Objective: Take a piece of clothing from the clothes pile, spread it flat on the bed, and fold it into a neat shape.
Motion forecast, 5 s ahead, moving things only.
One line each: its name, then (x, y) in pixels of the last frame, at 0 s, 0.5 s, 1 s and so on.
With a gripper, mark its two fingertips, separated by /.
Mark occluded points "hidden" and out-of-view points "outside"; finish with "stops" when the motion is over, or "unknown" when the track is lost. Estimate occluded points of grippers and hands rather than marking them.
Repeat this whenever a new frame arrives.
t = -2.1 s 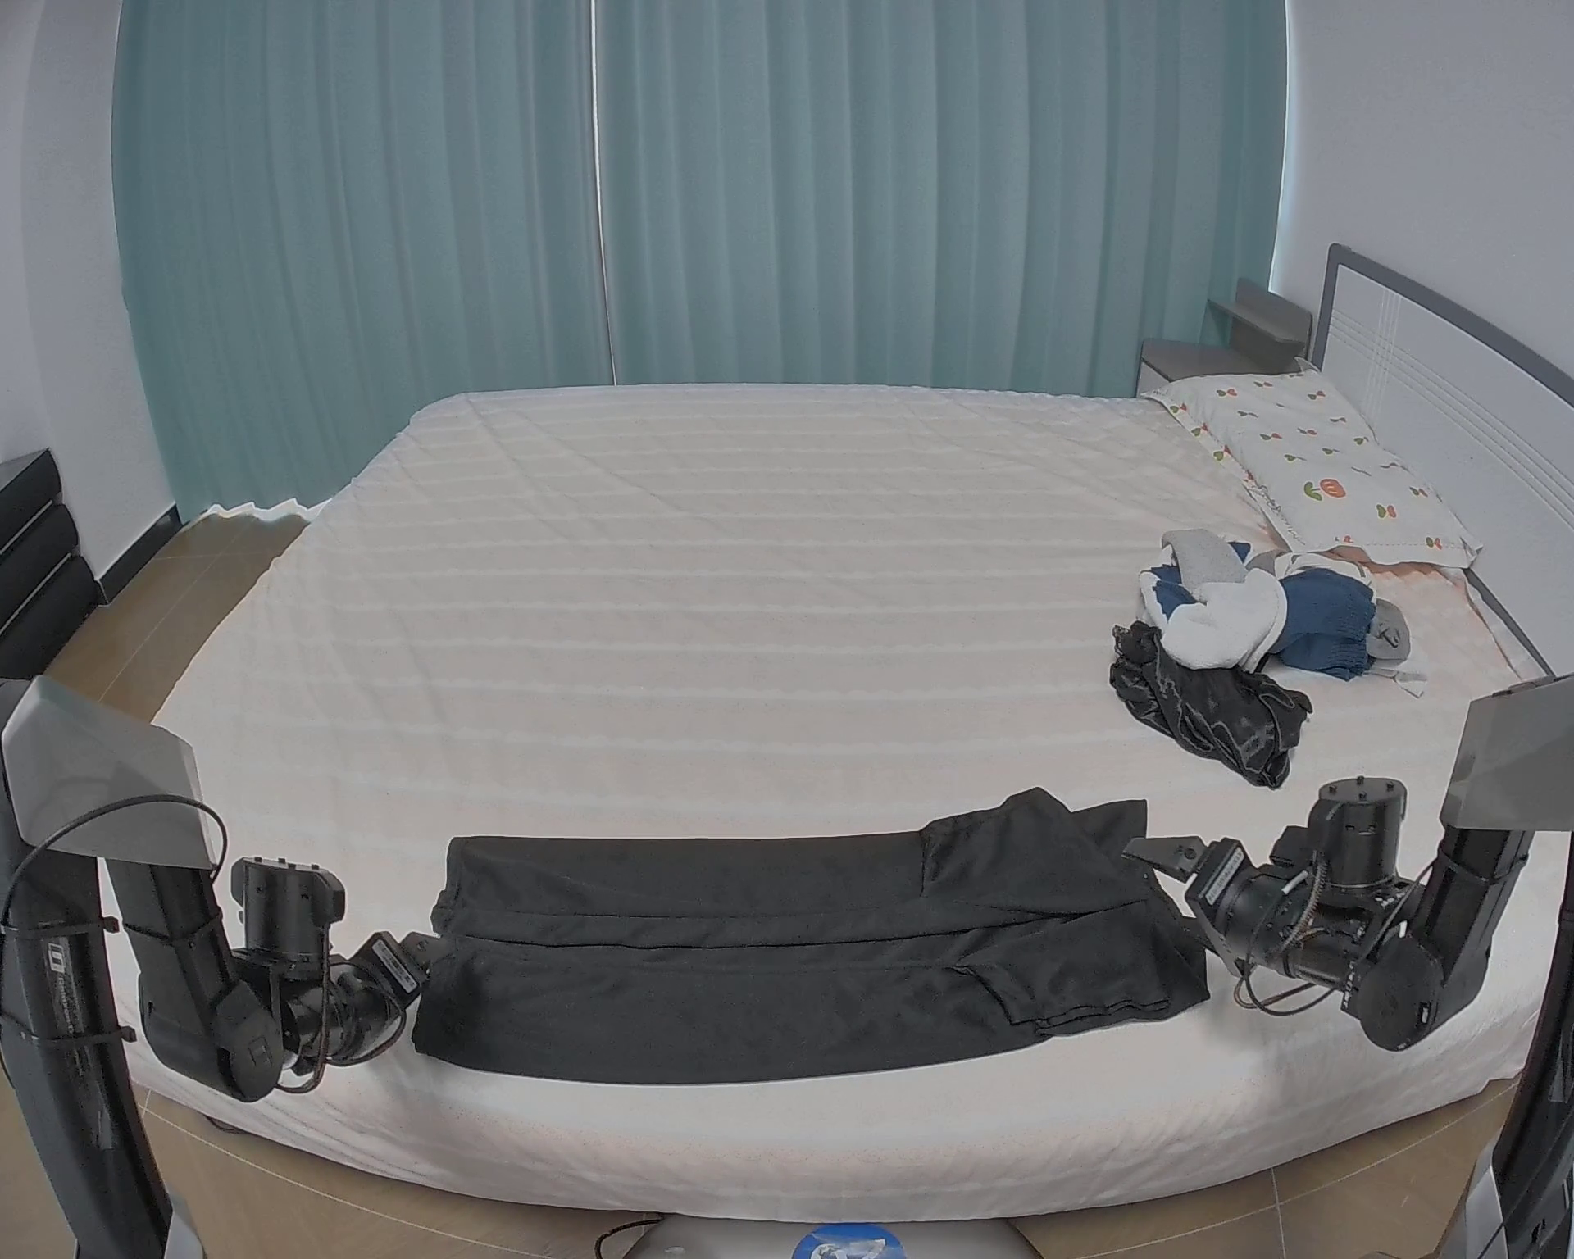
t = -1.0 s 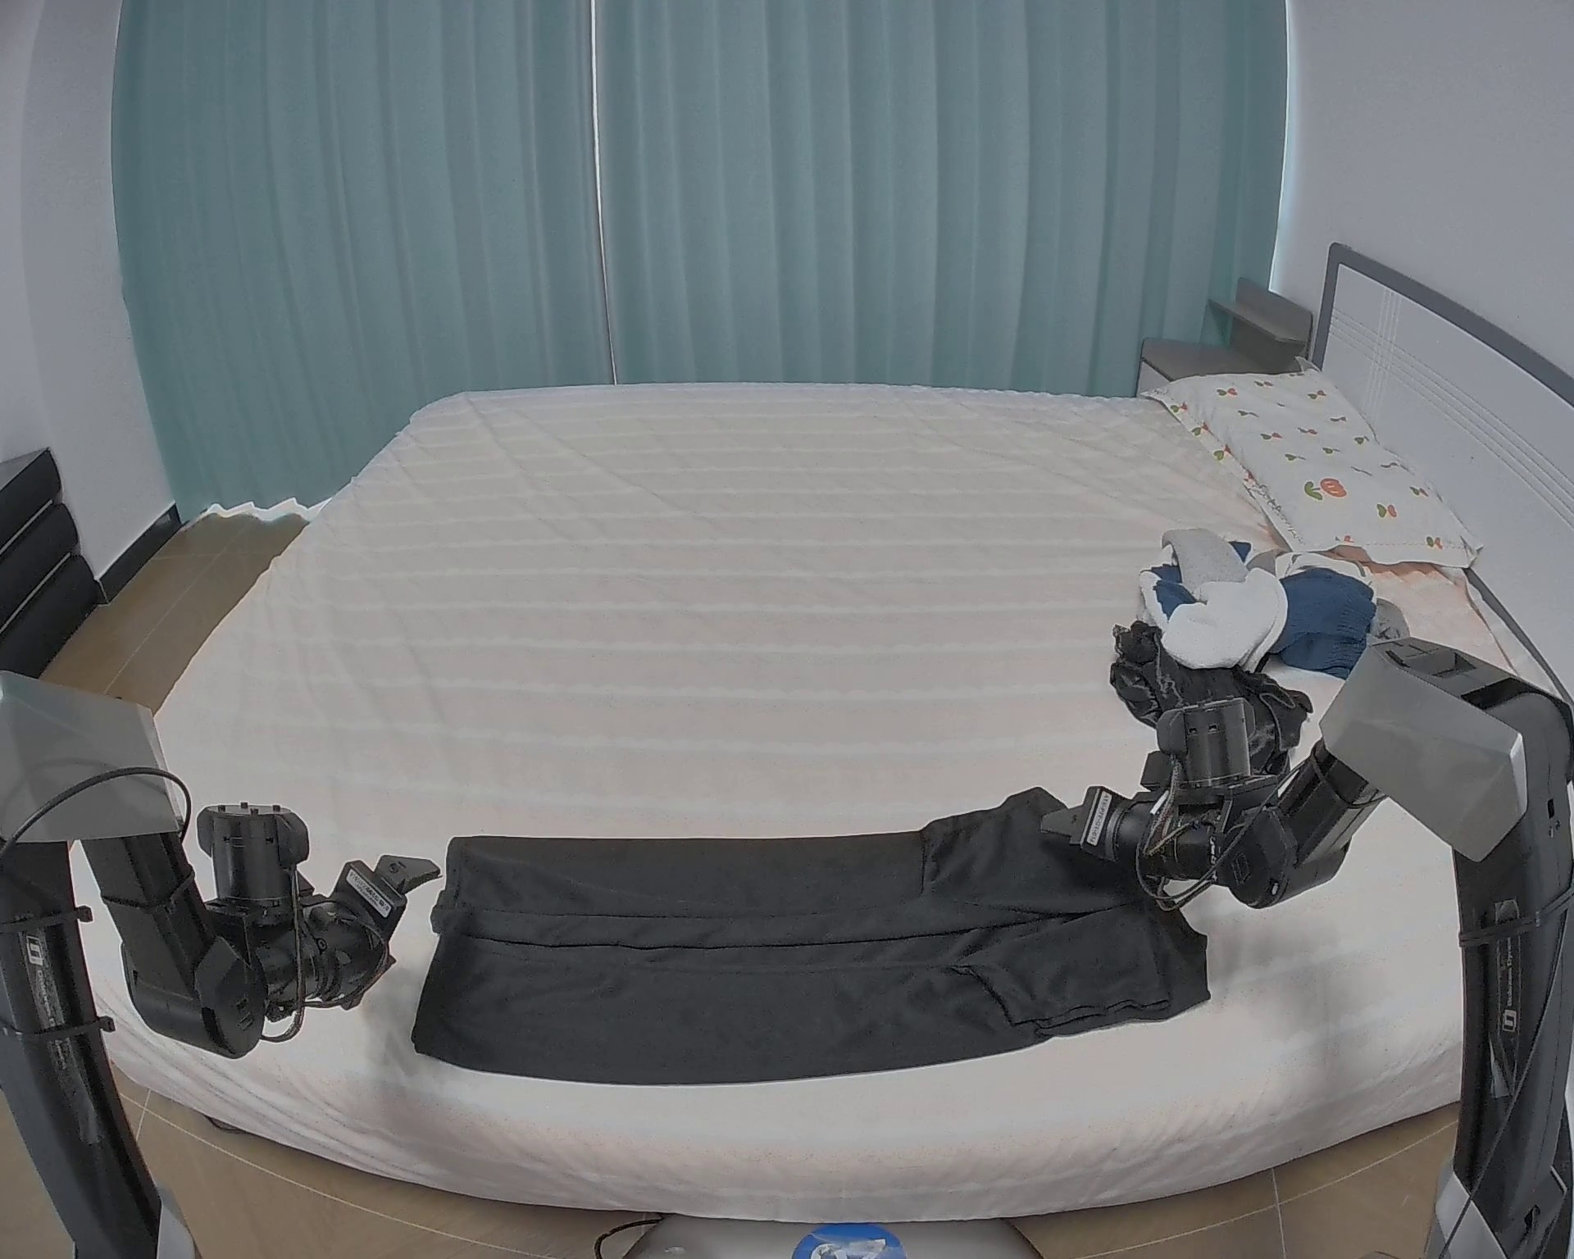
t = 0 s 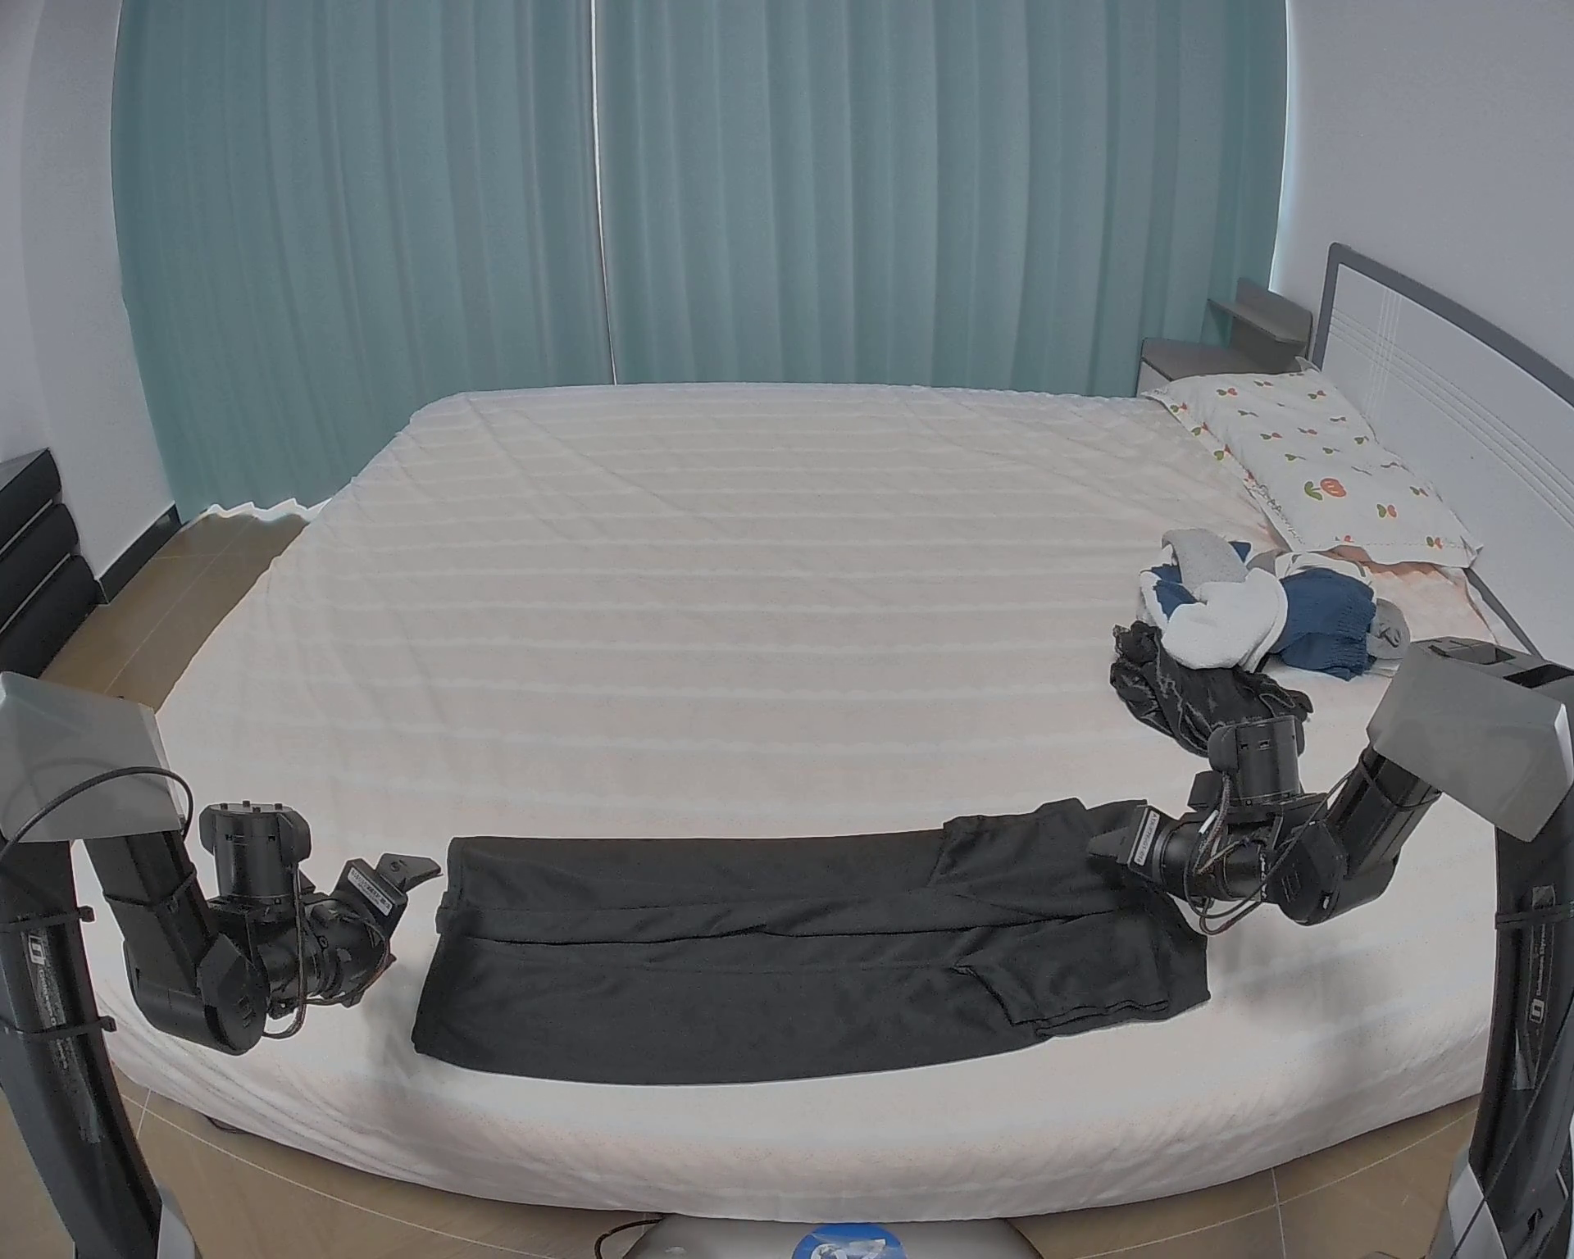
robot's left gripper: (392, 952)/(436, 868) (411, 942)/(466, 860) (438, 916)/(476, 871) (447, 899)/(450, 895) (438, 879)/(442, 875) (438, 877)/(442, 873) (439, 856)/(442, 852) (423, 786)/(426, 781) (426, 804)/(429, 799) (417, 772)/(419, 768) (426, 850)/(430, 847)
robot's right gripper: (1096, 841)/(1129, 859) (1071, 824)/(1138, 889) (1054, 842)/(1124, 908) (1049, 859)/(1123, 922) (1016, 840)/(1087, 912) (1022, 841)/(1079, 899) (1048, 852)/(1052, 856) (1062, 753)/(1065, 758) (1068, 781)/(1071, 785) (1087, 742)/(1090, 747) (1090, 826)/(1094, 829)

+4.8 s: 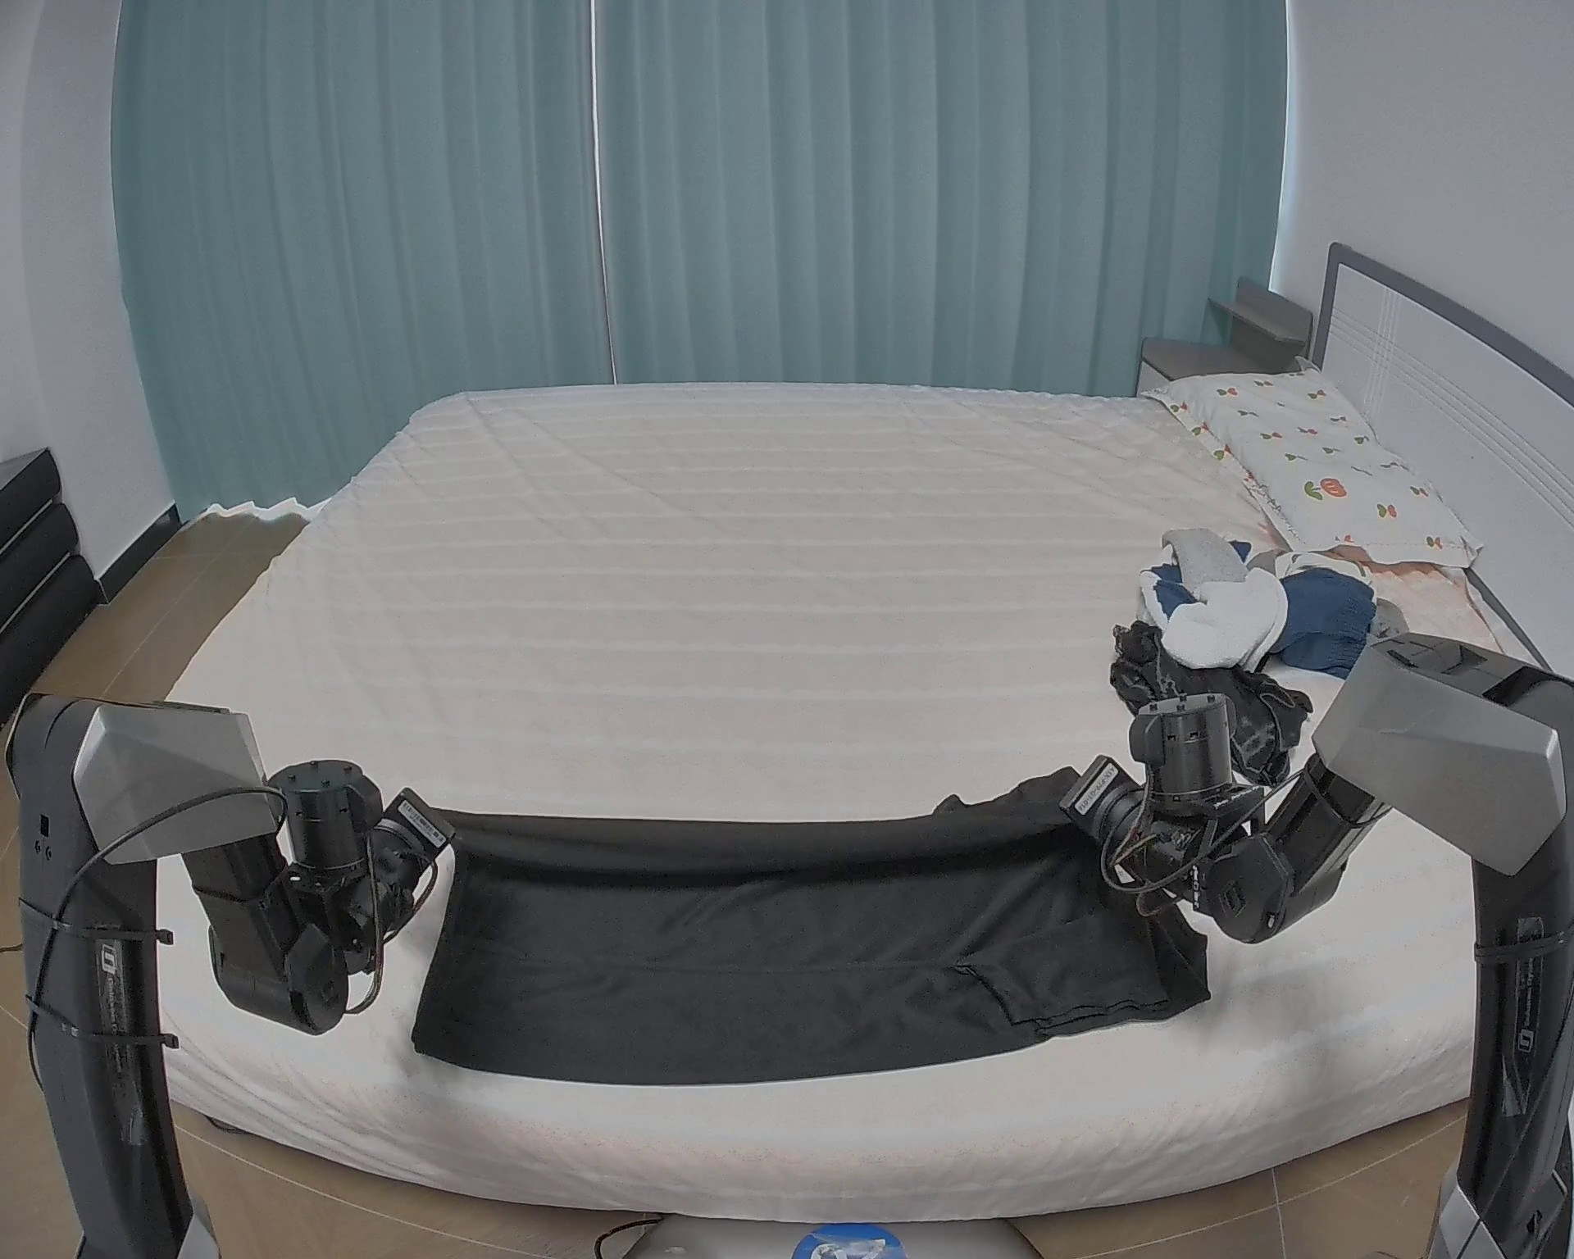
black trousers: (819, 930) (822, 938) (824, 943) (824, 944) (822, 960) (819, 1001) stops
robot's left gripper: (421, 816)/(424, 812) (431, 888)/(434, 885) (434, 925)/(439, 922) (397, 948)/(471, 901) (369, 920)/(437, 861) (382, 901)/(448, 841) (419, 914)/(483, 857) (440, 904)/(443, 901) (439, 909)/(442, 906) stops
robot's right gripper: (1088, 795)/(1092, 799) (1087, 860)/(1091, 864) (1086, 874)/(1091, 877) (1057, 831)/(1136, 886) (1116, 755)/(1169, 832) (1115, 786)/(1164, 862) (1129, 796)/(1178, 869) (1115, 793)/(1165, 860) (1131, 825)/(1138, 835) (1147, 826)/(1150, 830) (1153, 820)/(1156, 823)

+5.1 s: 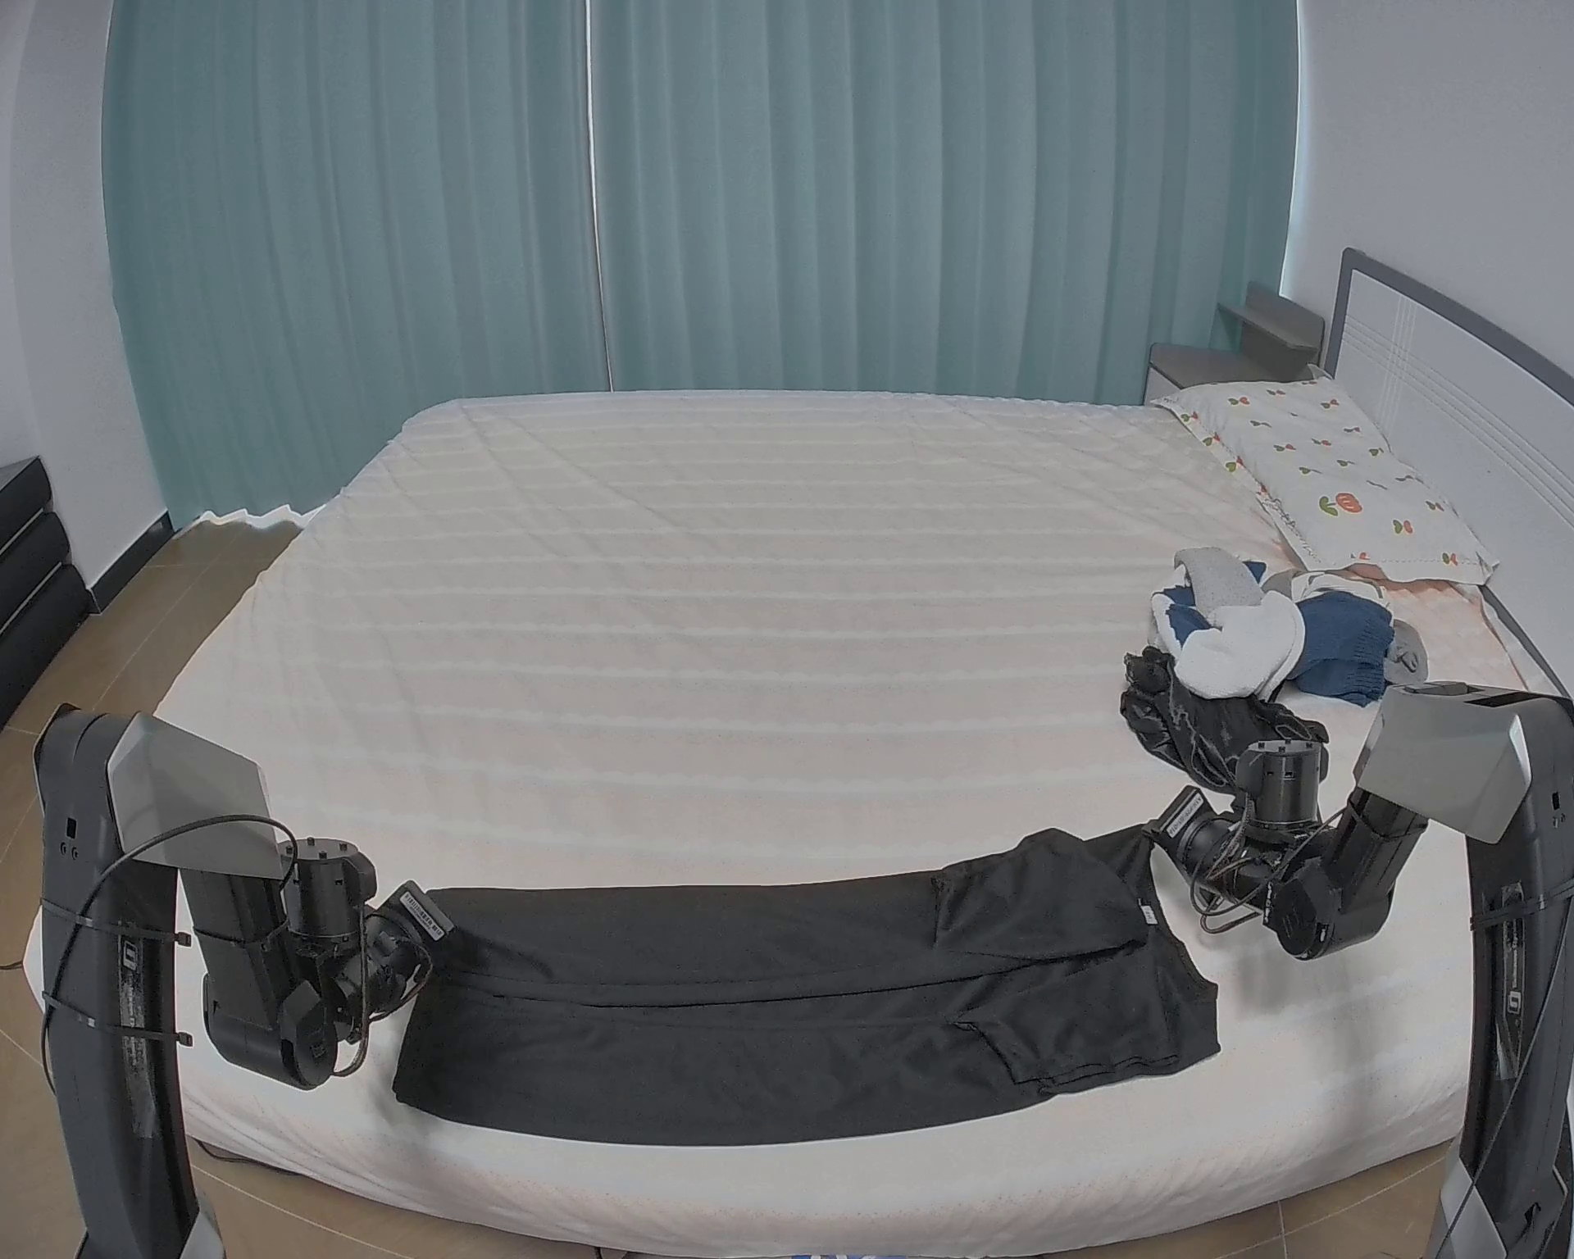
black trousers: (819, 993) (819, 993) (819, 993) (819, 974) (817, 959) (817, 957) (817, 957) (817, 957) (815, 957) (809, 958) (796, 960)
robot's left gripper: (426, 915)/(432, 908) (392, 941)/(455, 879) (393, 943)/(456, 882) (394, 944)/(456, 883) (394, 926)/(460, 867) (416, 908)/(500, 878) (426, 924)/(509, 908) (436, 933)/(517, 917) (449, 936)/(526, 922) (462, 931)/(468, 930) (423, 916)/(429, 914)
robot's right gripper: (1153, 821)/(1156, 824) (1143, 789)/(1186, 858) stops

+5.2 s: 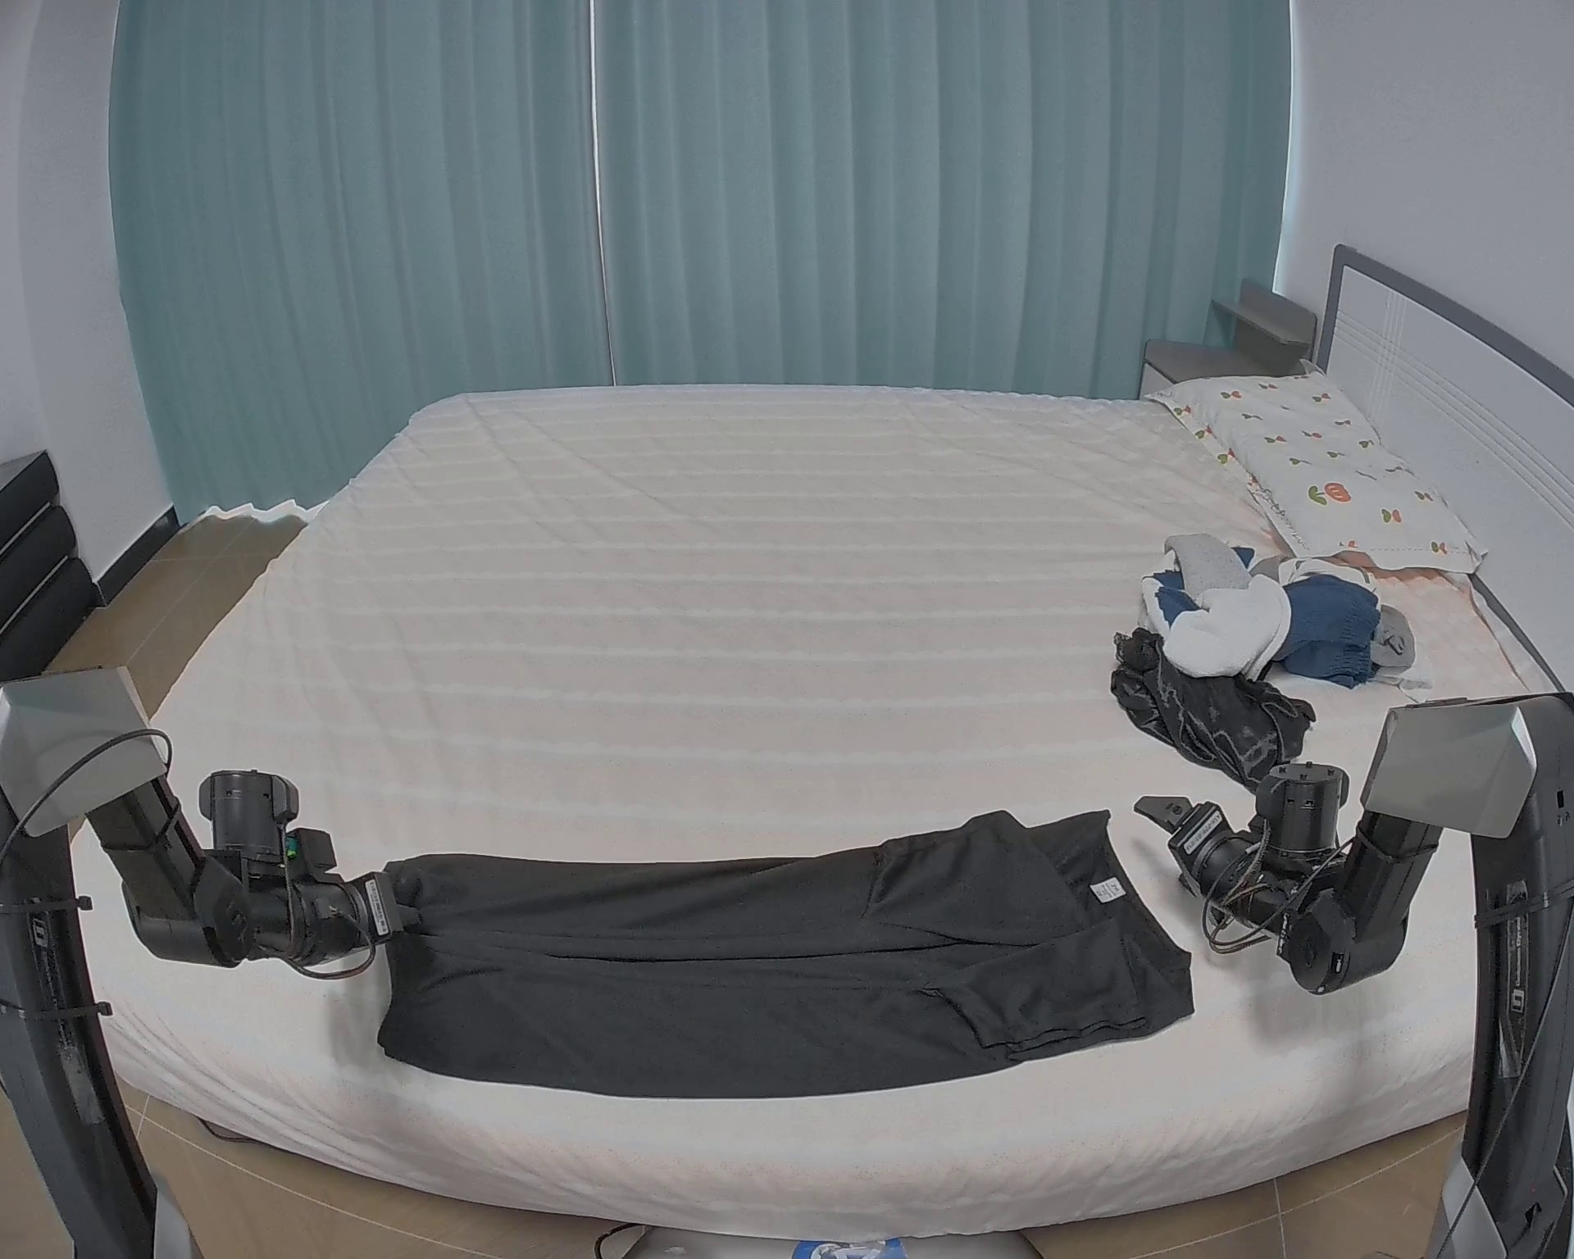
black trousers: (790, 961) (779, 954) (778, 921) (766, 916) (713, 919) (658, 916) (594, 910) (557, 912) (546, 917) (554, 918) (606, 923)
robot's left gripper: (410, 917)/(416, 915) (400, 902)/(406, 900) (407, 857)/(412, 853) (437, 853)/(443, 849) (461, 846)/(469, 841) (548, 823)/(556, 819) (636, 803)/(645, 798) (666, 798)/(678, 790) (584, 842)/(668, 762) (470, 862)/(528, 764) (436, 900)/(483, 799)

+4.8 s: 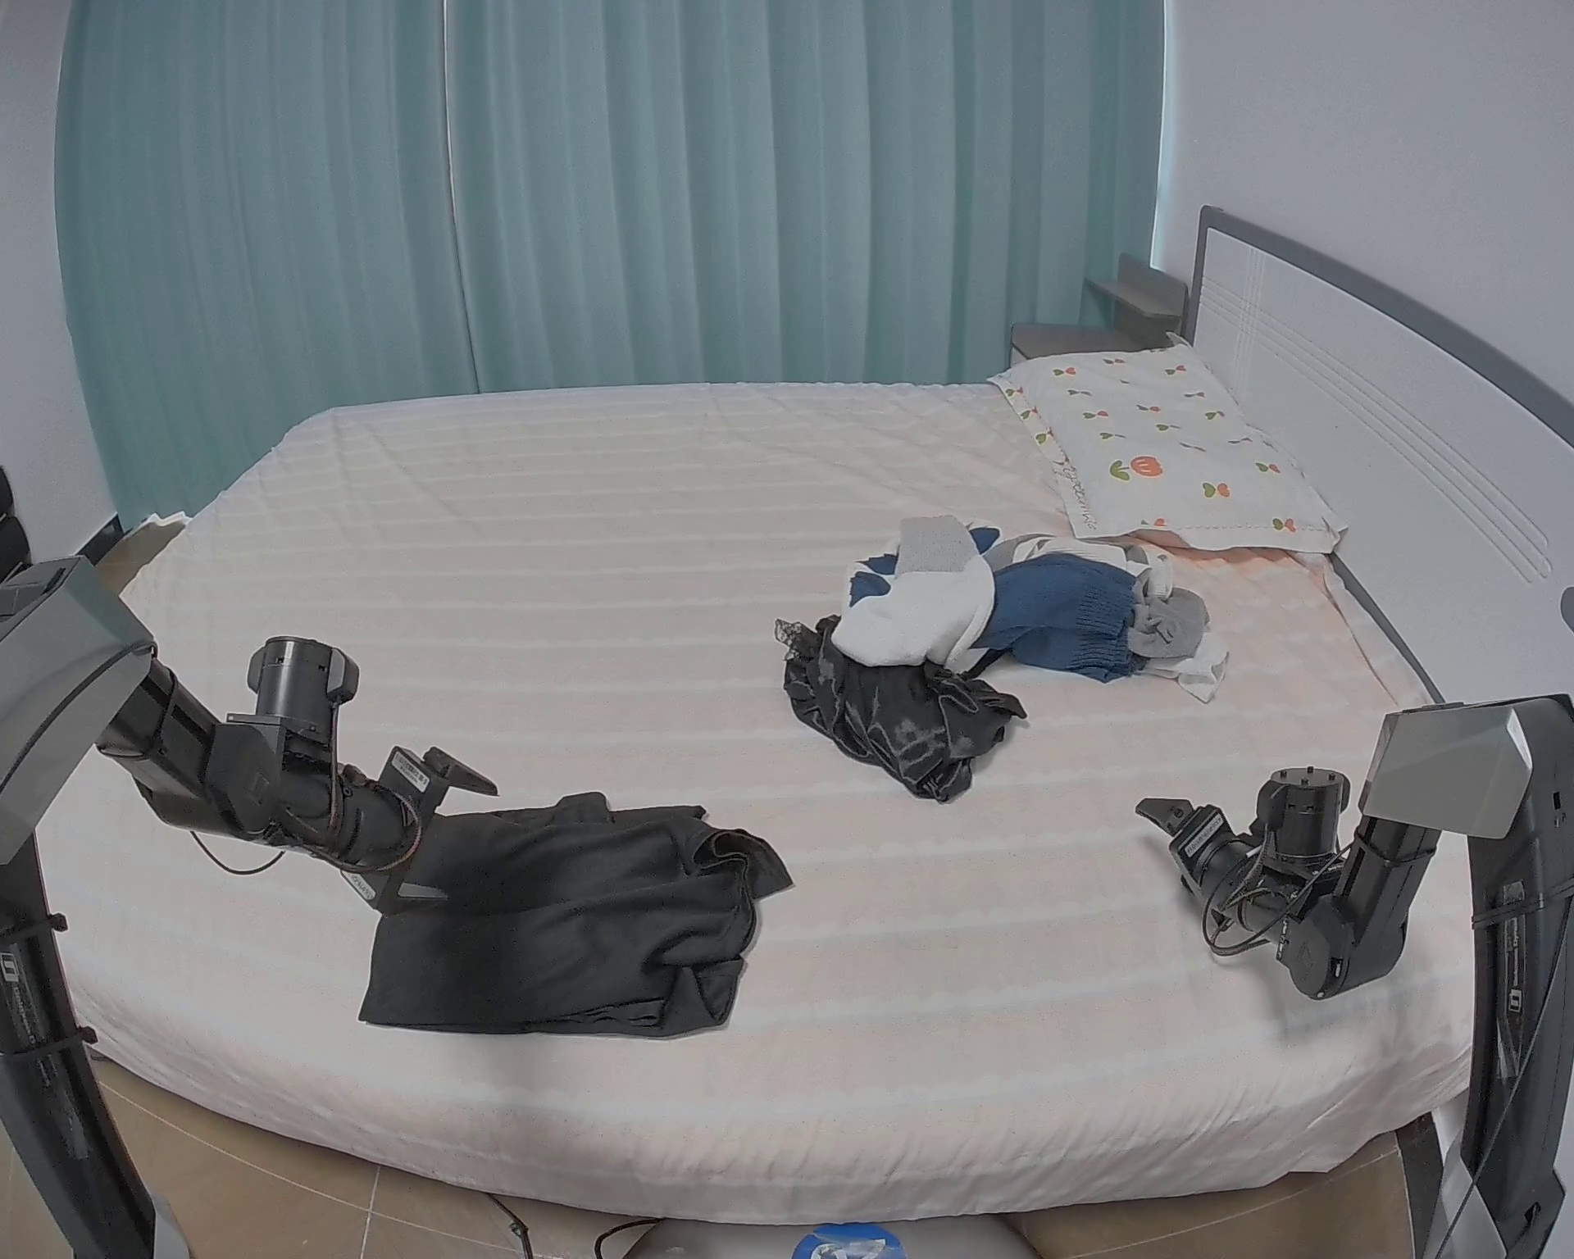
black trousers: (566, 920) (666, 927) (775, 931) (824, 938) stops
robot's left gripper: (446, 891)/(495, 790) (427, 903)/(475, 803) (453, 889)/(505, 792) (573, 834)/(646, 757) (629, 847)/(708, 785) (661, 844)/(676, 832) (633, 850)/(638, 846) (617, 856)/(622, 852) stops
robot's right gripper: (1144, 801)/(1185, 871) (1143, 799)/(1184, 869) (1110, 811)/(1154, 879) (1101, 822)/(1146, 889) (1099, 825)/(1145, 892) (1098, 826)/(1144, 892) (1099, 825)/(1145, 891) (1034, 825)/(1095, 881) (962, 860)/(1038, 894) (957, 912)/(1029, 939) (953, 924)/(1015, 946)

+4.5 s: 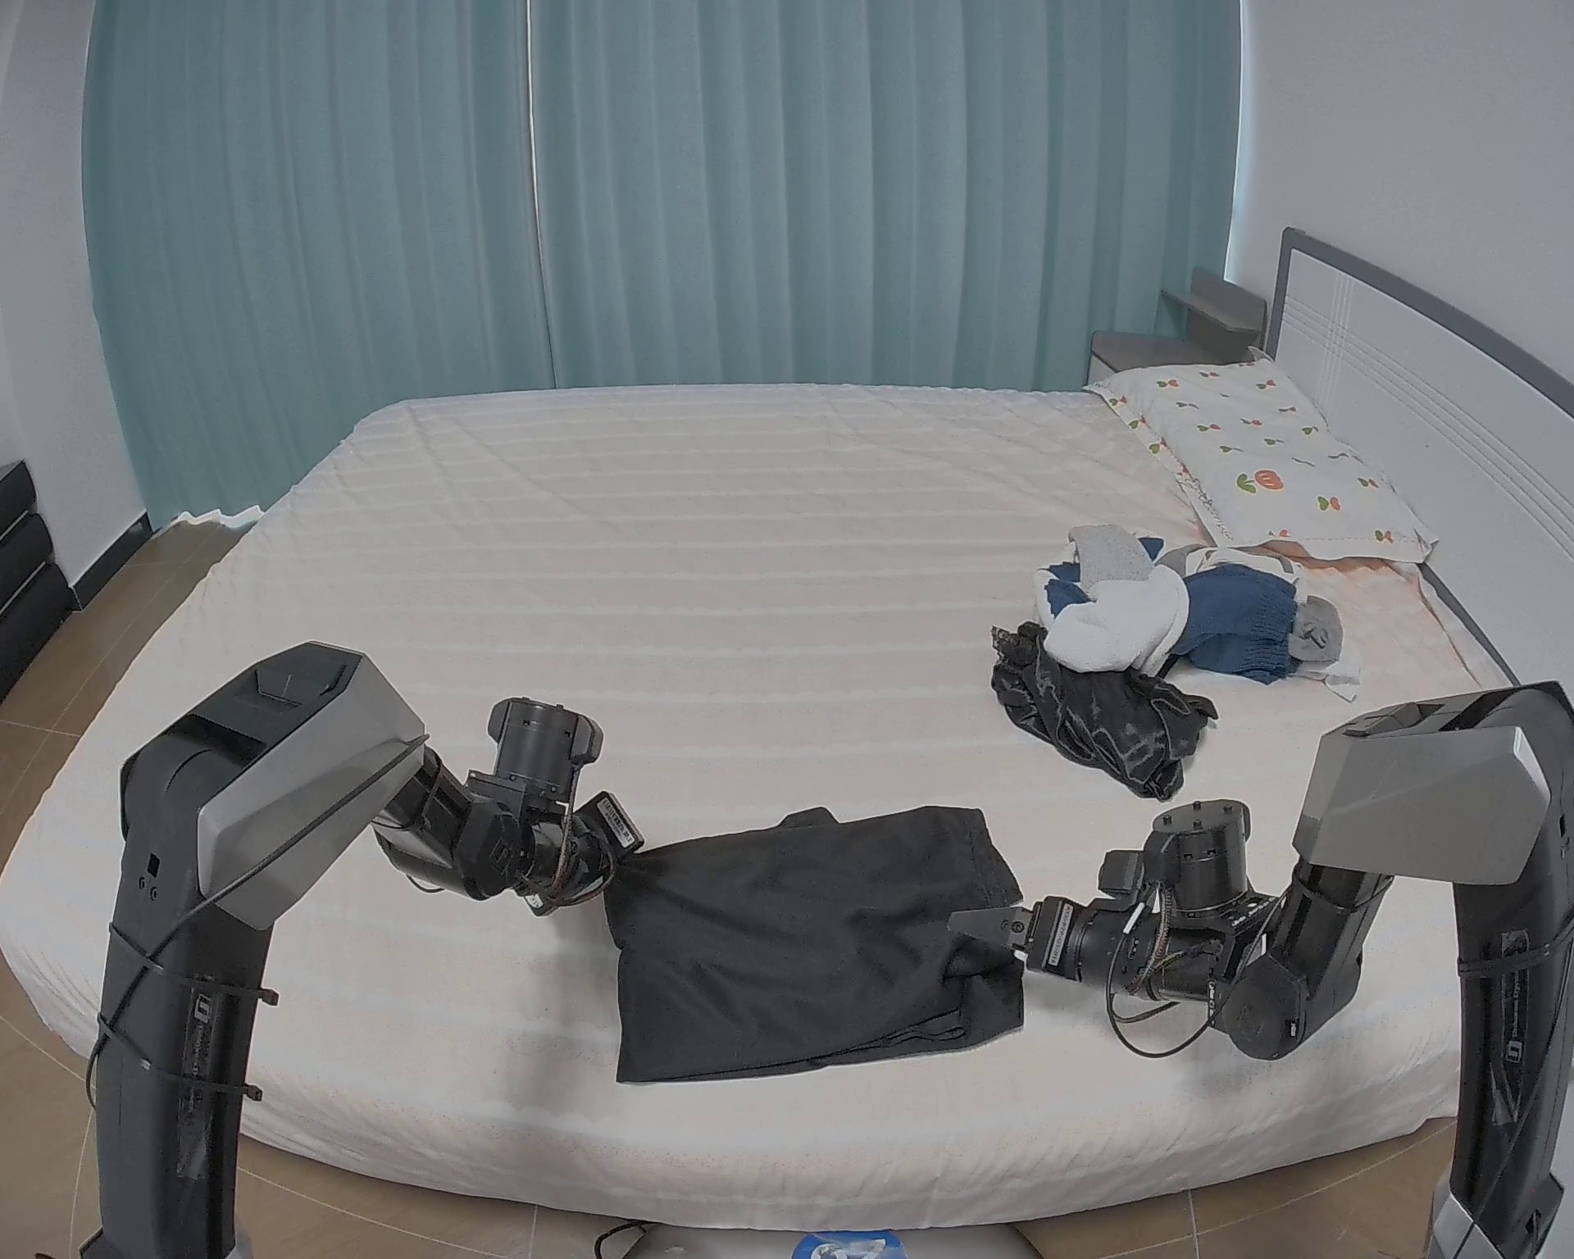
robot's right gripper: (957, 912)/(1029, 939) (953, 924)/(1015, 946) (993, 937)/(997, 939) (1034, 887)/(1038, 889) (1049, 921)/(1059, 924) (1005, 869)/(1075, 893) (944, 800)/(1015, 841) (966, 815)/(970, 817) (974, 781)/(977, 784) (972, 771)/(975, 774) (980, 800)/(1049, 845)

